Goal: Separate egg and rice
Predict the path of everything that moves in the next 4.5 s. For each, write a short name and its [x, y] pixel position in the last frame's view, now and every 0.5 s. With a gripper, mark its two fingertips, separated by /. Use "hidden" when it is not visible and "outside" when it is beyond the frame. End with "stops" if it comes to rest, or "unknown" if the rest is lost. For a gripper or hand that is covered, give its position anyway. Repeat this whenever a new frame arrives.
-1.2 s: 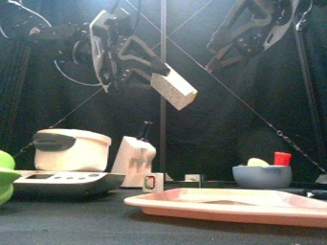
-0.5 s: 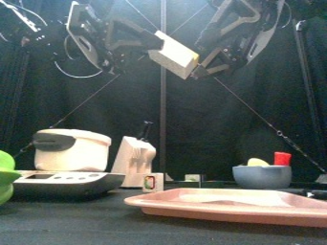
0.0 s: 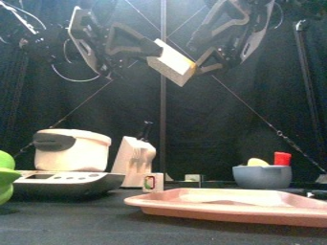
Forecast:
white toy rice block: [171, 63] [173, 63] [173, 70] [173, 70] [173, 71] [172, 75] [170, 79] [169, 82] [170, 78] [169, 79]
yellow toy egg slice: [176, 56] [178, 57] [179, 63] [179, 63] [179, 65] [178, 69] [176, 71] stops
robot's left gripper: [153, 62]/[146, 47] [154, 63]/[148, 47] [155, 67]/[148, 53] [155, 67]/[148, 52] [155, 67]/[148, 52] [155, 67]/[149, 53] [155, 68]/[149, 54] [152, 71]/[146, 58] stops
robot's right gripper: [198, 44]/[194, 70] [191, 50]/[188, 74] [189, 46]/[186, 72] [189, 45]/[185, 72] [187, 53]/[186, 69] [185, 59]/[185, 75] [192, 60]/[191, 75] [204, 68]/[203, 75] [202, 60]/[201, 77] [188, 61]/[187, 82]

